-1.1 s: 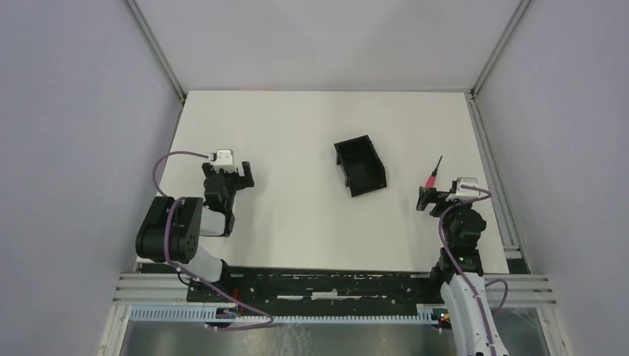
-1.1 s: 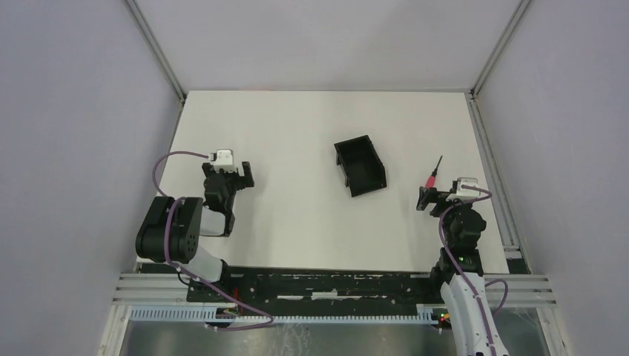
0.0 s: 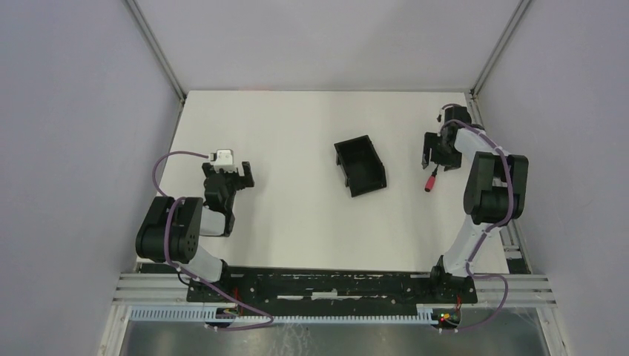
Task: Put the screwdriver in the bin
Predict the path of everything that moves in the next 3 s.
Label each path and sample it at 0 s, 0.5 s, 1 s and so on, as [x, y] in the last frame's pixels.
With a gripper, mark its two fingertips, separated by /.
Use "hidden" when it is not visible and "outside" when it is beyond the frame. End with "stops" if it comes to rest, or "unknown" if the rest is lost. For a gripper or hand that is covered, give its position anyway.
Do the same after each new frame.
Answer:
red-handled screwdriver: [434, 174] [433, 172] [423, 148] [366, 164] [364, 169] stops
right gripper: [425, 166]/[446, 169] [431, 171]/[436, 171] [420, 145]/[426, 145] [358, 159]/[363, 155] [352, 160]/[363, 160] [358, 152]/[388, 154] [390, 152]/[436, 139]

